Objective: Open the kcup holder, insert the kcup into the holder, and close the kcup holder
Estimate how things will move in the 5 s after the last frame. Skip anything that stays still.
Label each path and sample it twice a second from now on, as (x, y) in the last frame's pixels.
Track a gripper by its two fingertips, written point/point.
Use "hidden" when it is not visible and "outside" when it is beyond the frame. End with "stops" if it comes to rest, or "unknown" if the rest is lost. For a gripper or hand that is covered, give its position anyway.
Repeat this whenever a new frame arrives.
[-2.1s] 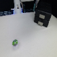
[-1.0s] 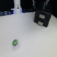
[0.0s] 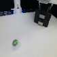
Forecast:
black k-cup holder drawer with silver handle: (43, 15) (43, 15) (43, 15) (43, 15) (43, 15) (43, 15) (43, 15) (43, 15) (43, 16) (42, 17) (42, 19)
robot gripper: (40, 10)/(47, 12) (40, 11)/(47, 14) (40, 12)/(47, 15) (41, 12)/(48, 15) (40, 13)/(47, 15) (40, 14)/(47, 17) (39, 17)/(46, 19) (39, 17)/(45, 19) (39, 18)/(44, 20) (38, 21)/(44, 23) (37, 23)/(43, 26)

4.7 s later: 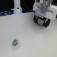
black k-cup holder drawer with silver handle: (42, 18) (42, 19) (41, 20) (41, 21) (41, 21) hidden (41, 21) stops
robot gripper: (37, 22)/(44, 24) (37, 24)/(43, 27) (35, 26)/(43, 30) (34, 28)/(43, 33) (32, 29)/(42, 36) (27, 30)/(35, 40) (21, 32)/(25, 44) (15, 35)/(15, 47) (14, 38)/(14, 50) (14, 40)/(13, 51) (14, 41)/(14, 49)

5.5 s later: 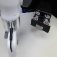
white k-cup with green lid: (15, 44) (15, 44) (16, 41) (21, 33) (27, 23) (35, 15) (40, 13) (45, 11) (47, 11) (47, 11) (46, 11)
robot gripper: (15, 42)/(14, 47) (15, 42)/(15, 46) (16, 39)/(16, 43) (20, 30)/(21, 35) (26, 20)/(29, 24) (33, 12)/(37, 15) (38, 9)/(43, 12) (42, 8)/(48, 10) (44, 8)/(50, 9) (44, 8)/(50, 9) (43, 9)/(49, 10)

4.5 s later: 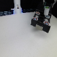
white k-cup with green lid: (47, 11) (46, 11) (45, 12) (43, 13) (43, 14) (42, 15) (42, 17) (42, 18) (41, 19) stops
robot gripper: (44, 8)/(50, 9) (43, 9)/(49, 10) (42, 10)/(48, 11) (41, 10)/(46, 11) (41, 11)/(46, 12) (40, 13)/(45, 14) (40, 15)/(45, 16) (40, 16)/(46, 18) (39, 16)/(48, 18) (39, 14)/(48, 17) (38, 13)/(48, 16)

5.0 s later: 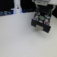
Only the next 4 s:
black k-cup holder drawer with silver handle: (41, 21) (41, 21) (41, 21) (41, 21) (41, 21) (42, 20) (42, 18) (42, 17) (43, 15)
robot gripper: (38, 13)/(48, 16) (37, 19)/(47, 23) (35, 26)/(46, 30) (35, 29)/(45, 32) (35, 30)/(45, 31) (37, 28)/(45, 28) (40, 26)/(47, 25) (41, 22)/(47, 21) (41, 19)/(47, 18)

